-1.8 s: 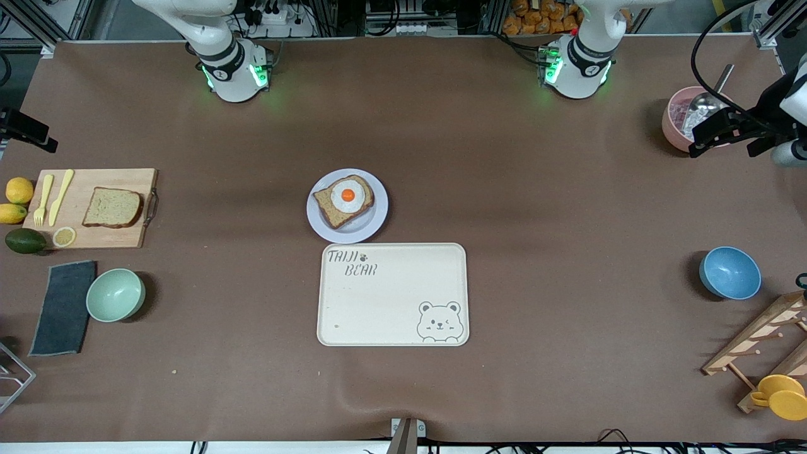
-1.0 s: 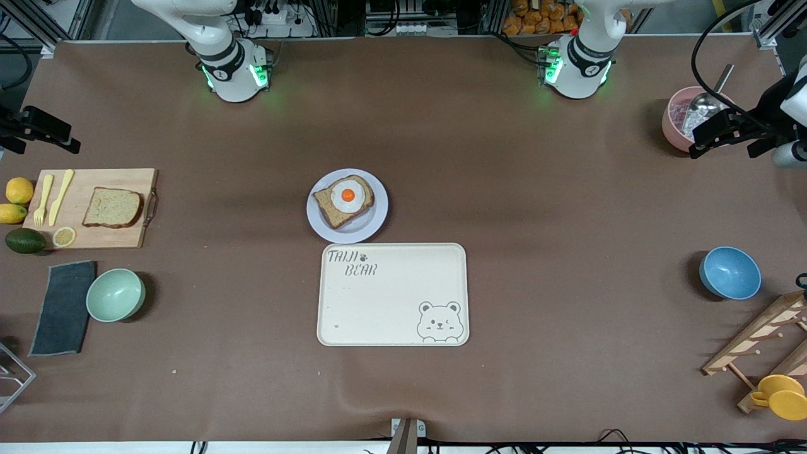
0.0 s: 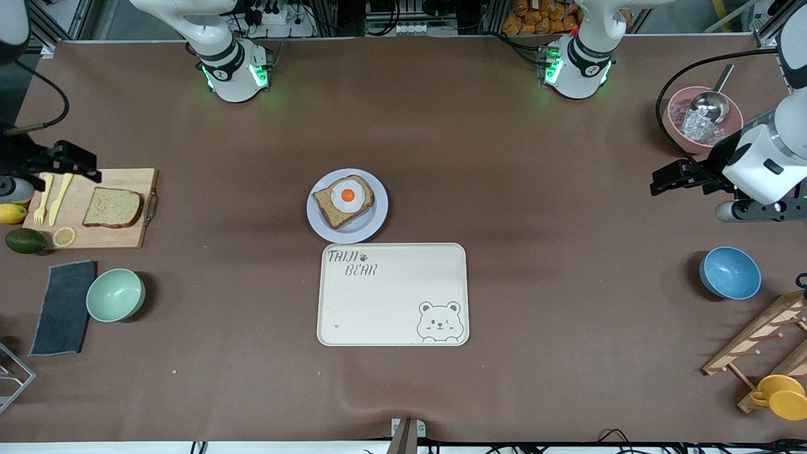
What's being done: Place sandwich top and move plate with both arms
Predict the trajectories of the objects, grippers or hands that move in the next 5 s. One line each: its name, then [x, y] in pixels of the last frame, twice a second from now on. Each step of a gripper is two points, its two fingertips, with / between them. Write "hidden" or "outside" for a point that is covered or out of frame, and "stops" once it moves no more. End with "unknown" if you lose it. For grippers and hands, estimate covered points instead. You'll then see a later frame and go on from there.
robot's left gripper: [654, 191]/[701, 190] [648, 190]/[694, 189] [645, 190]/[691, 189] [636, 188]/[685, 188] stops
robot's right gripper: [46, 187]/[97, 179] [38, 208]/[87, 199] [9, 208]/[55, 202] [8, 215]/[46, 213] [37, 229]/[68, 224] [58, 219]/[84, 217] [70, 209]/[96, 208] [79, 205]/[105, 205] [77, 205]/[103, 205] [90, 203]/[100, 204] [88, 202]/[89, 202]

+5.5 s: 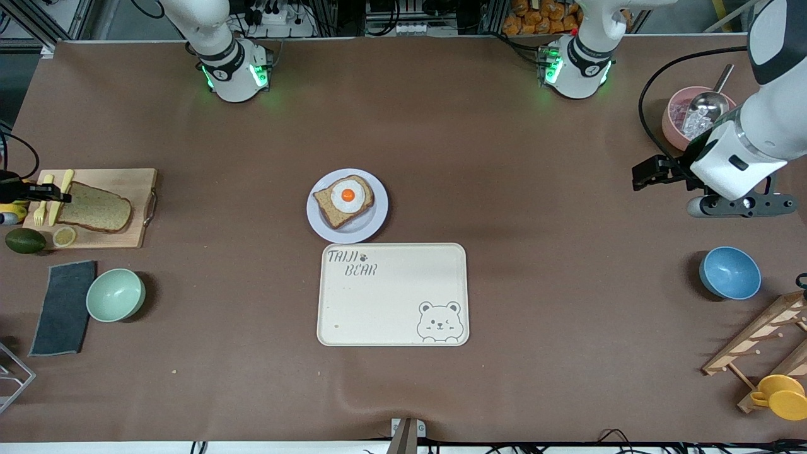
plain bread slice: [93, 207] [119, 209] [145, 211] [205, 206] [291, 192] [329, 193] [339, 197] stops
robot's left gripper: [636, 187]/[685, 186] [636, 186]/[685, 186] [636, 186]/[684, 185] [635, 186]/[684, 185] [635, 186]/[684, 185] [635, 184]/[683, 183] [635, 183]/[683, 183] [635, 183]/[684, 182] [636, 183]/[684, 182] [629, 182]/[676, 182] [588, 185]/[632, 189]
robot's right gripper: [68, 199]/[69, 199] [52, 202]/[53, 202] [80, 209]/[81, 208] [174, 207]/[175, 206] [272, 190]/[273, 189] [315, 196]/[315, 196] [315, 199]/[316, 199] [317, 202]/[317, 201] [312, 214]/[317, 201] [280, 236]/[293, 209] [234, 242]/[254, 216]

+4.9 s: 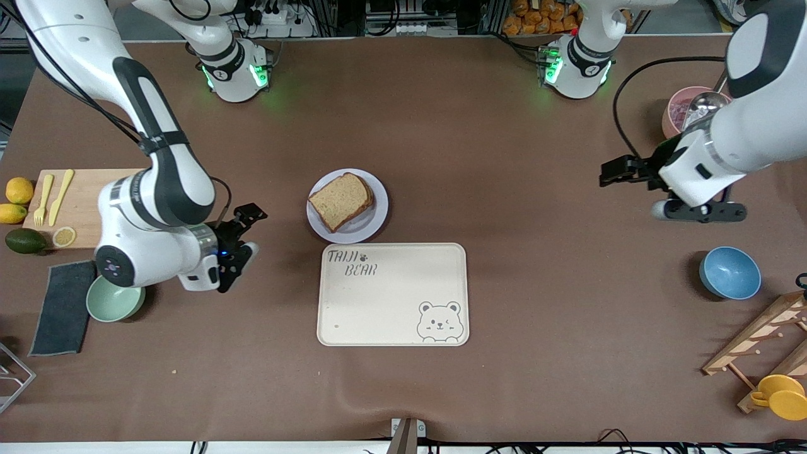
robot's left gripper: [603, 182]/[647, 185] [529, 195]/[566, 202] [508, 209]/[539, 219] [461, 215]/[488, 222] [421, 214]/[444, 218] [418, 205]/[435, 211] [404, 198]/[417, 205] [400, 199]/[410, 207] [392, 203]/[400, 209] [386, 202]/[393, 207] [380, 204]/[386, 208]
robot's right gripper: [246, 242]/[264, 214] [197, 228]/[228, 213] [149, 155]/[186, 155] [132, 138]/[171, 140] [106, 155]/[144, 160] [6, 130]/[51, 137] [1, 127]/[48, 134] [22, 129]/[70, 130] [42, 142]/[88, 149] [32, 139]/[78, 149] [1, 140]/[48, 147]

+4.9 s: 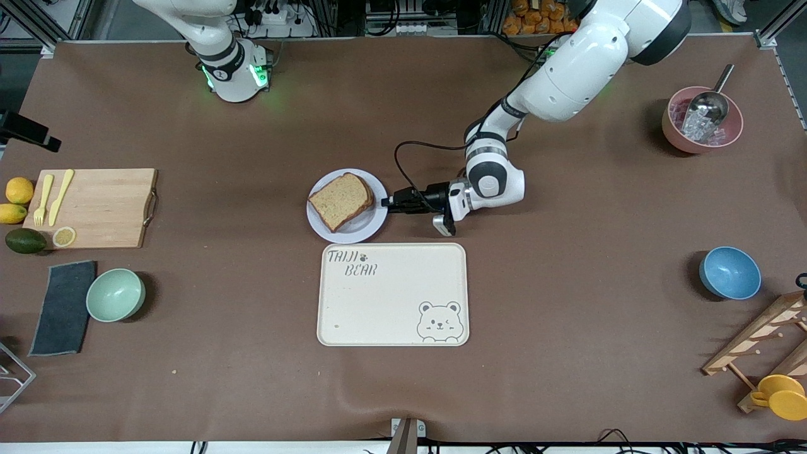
plain bread slice: [339, 201] [339, 201] [339, 201] [338, 201] [337, 201] [333, 202] [328, 203] [321, 203] [333, 223] [357, 249] [383, 266]
pale lavender plate: [347, 206] [347, 206] [347, 206] [346, 206] [345, 205] [341, 206] [336, 208] [328, 208] [341, 227] [365, 252] [390, 270]
egg-topped bread slice: [344, 202] [344, 202] [344, 202] [343, 202] [342, 202] [338, 203] [333, 204] [326, 204] [336, 224] [360, 249] [385, 266]
robot's left gripper: [382, 204]/[387, 208] [378, 205]/[382, 209] [377, 205]/[380, 208] [377, 207]/[379, 208] [378, 207]/[379, 208] [376, 209]/[377, 209] [369, 210]/[370, 210] [364, 209]/[365, 210] [379, 227]/[379, 228] [403, 249]/[404, 250] [431, 265]/[432, 266]
robot's right gripper: [11, 139]/[57, 147] outside/[46, 146] outside/[47, 146] outside/[47, 150] [11, 153]/[59, 157] [27, 157]/[75, 161] [25, 157]/[73, 161] [26, 157]/[71, 162] stops

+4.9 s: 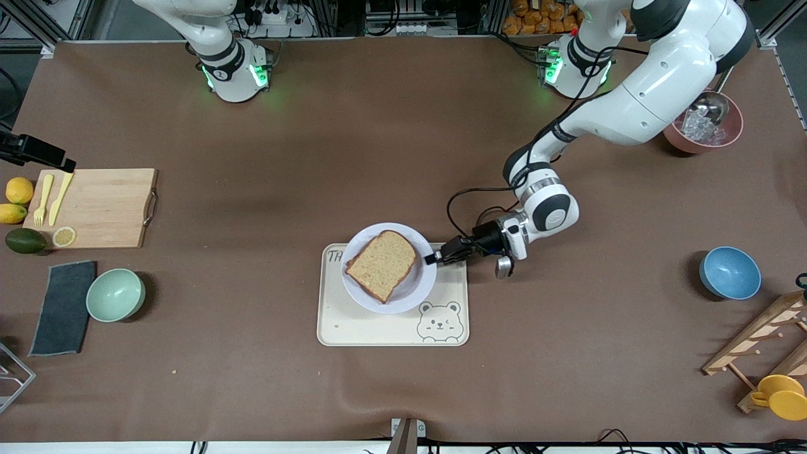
plain bread slice: [381, 265] [389, 270] [398, 275] [406, 280] stops
pale lavender plate: [388, 269] [397, 273] [405, 277] [413, 281] stops
egg-topped bread slice: [383, 265] [392, 270] [400, 275] [408, 280] stops
robot's left gripper: [426, 262]/[426, 263] [445, 274]/[446, 274] [449, 273]/[450, 274] [449, 273]/[450, 273] [451, 271]/[453, 273] [461, 276]/[463, 277] [490, 286]/[491, 286] [512, 286]/[514, 284] [549, 274]/[556, 272] [592, 230]/[614, 228] [643, 207]/[690, 201]

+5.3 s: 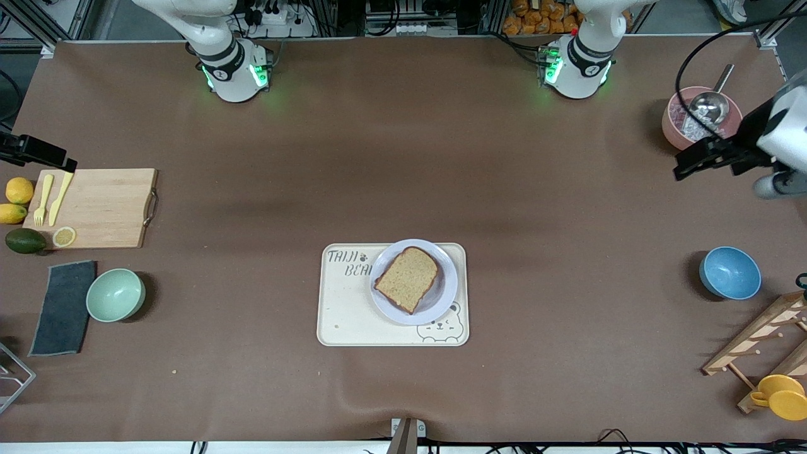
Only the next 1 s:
robot's left gripper: [678, 176]/[730, 171] [692, 164]/[746, 160] [687, 161]/[740, 158]

